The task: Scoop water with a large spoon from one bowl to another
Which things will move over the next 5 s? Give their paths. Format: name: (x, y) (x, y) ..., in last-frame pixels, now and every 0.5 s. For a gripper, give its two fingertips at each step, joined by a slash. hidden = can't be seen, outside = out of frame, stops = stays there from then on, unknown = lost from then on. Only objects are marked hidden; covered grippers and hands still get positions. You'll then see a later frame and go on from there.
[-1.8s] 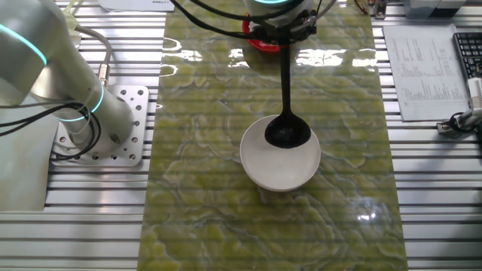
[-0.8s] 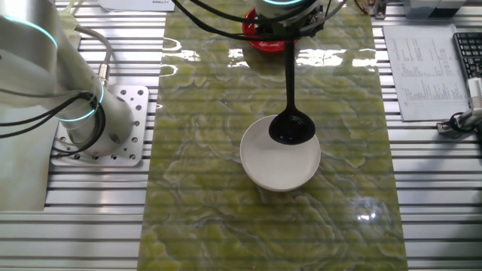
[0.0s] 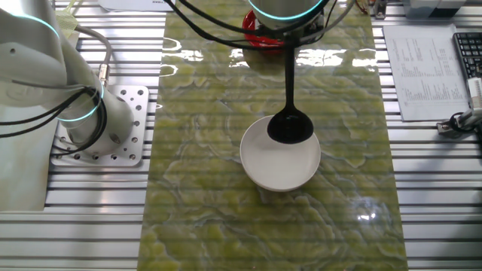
black ladle: (290, 92) (290, 93) (289, 93) (290, 93) (289, 93) (291, 88) (292, 82) (292, 77) (291, 70) (291, 61) (292, 56)
gripper: (283, 36)/(293, 36) (284, 35)/(293, 35) (284, 33)/(293, 33) (285, 33)/(294, 33) (286, 32)/(295, 32) (289, 26)/(298, 26) (291, 20)/(300, 21) (291, 17)/(300, 17) (292, 11)/(301, 11) (292, 4)/(301, 5) (293, 1)/(302, 2)

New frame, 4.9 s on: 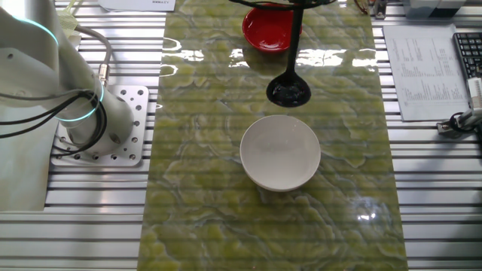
black ladle: (291, 56) (294, 56) (296, 55) (298, 51) (297, 44) (294, 38) (293, 32) (291, 26) (289, 23) (293, 23) (295, 23)
gripper: (293, 1)/(302, 2) (292, 1)/(301, 2) (294, 2)/(303, 1) outside outside outside outside outside stops

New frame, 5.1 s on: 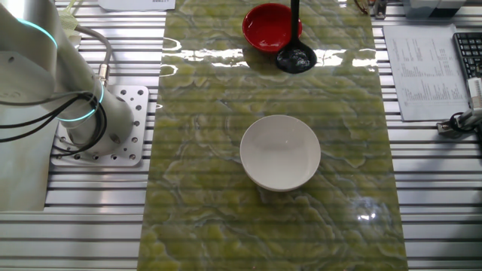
black ladle: (295, 23) (293, 15) (291, 11) (289, 8) (287, 7) (291, 6) (291, 6) (286, 4) (282, 3) (278, 2) (275, 2)

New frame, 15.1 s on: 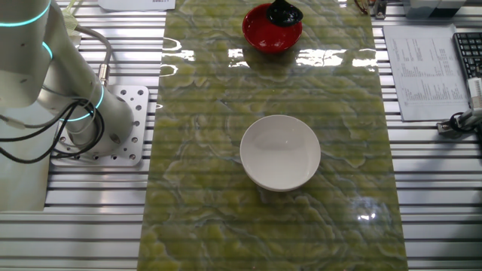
black ladle: (281, 1) (280, 1) (278, 1) (278, 1) (276, 1) (273, 1) (271, 1) (268, 1) stops

